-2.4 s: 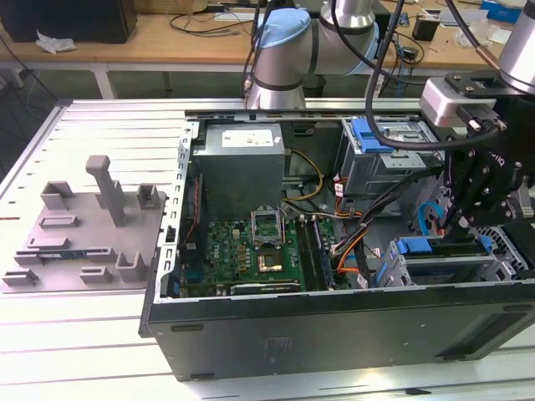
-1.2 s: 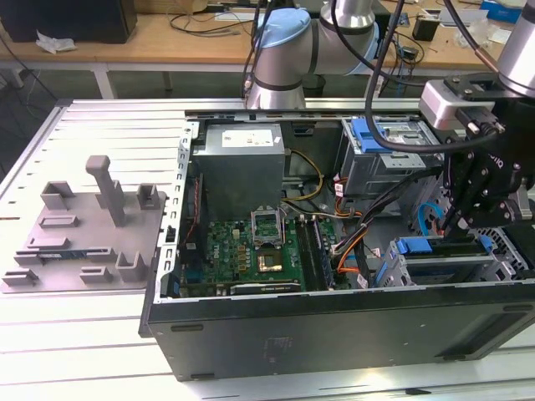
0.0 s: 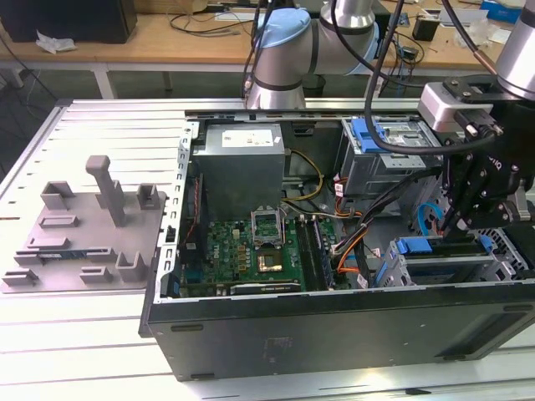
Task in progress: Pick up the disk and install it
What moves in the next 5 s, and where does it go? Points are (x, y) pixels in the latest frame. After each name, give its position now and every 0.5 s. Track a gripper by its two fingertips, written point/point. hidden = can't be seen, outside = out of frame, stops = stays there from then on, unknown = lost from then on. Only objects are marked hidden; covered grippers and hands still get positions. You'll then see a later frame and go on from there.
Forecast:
gripper: (450, 232)/(452, 236) (449, 232)/(451, 236) (449, 233)/(451, 237) (448, 233)/(451, 237) (448, 234)/(450, 238) (447, 235)/(450, 239) (447, 235)/(450, 239) (445, 235)/(448, 240) (446, 229)/(451, 239) (445, 225)/(451, 234) (440, 222)/(446, 231)

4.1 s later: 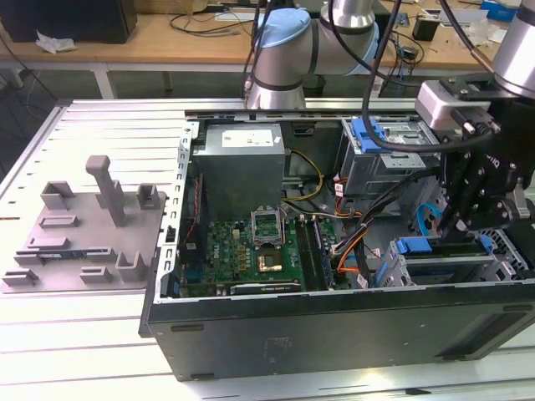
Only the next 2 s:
gripper: (446, 228)/(452, 237) (443, 225)/(449, 234) (439, 220)/(445, 228) (441, 218)/(442, 218) (442, 218)/(442, 218)

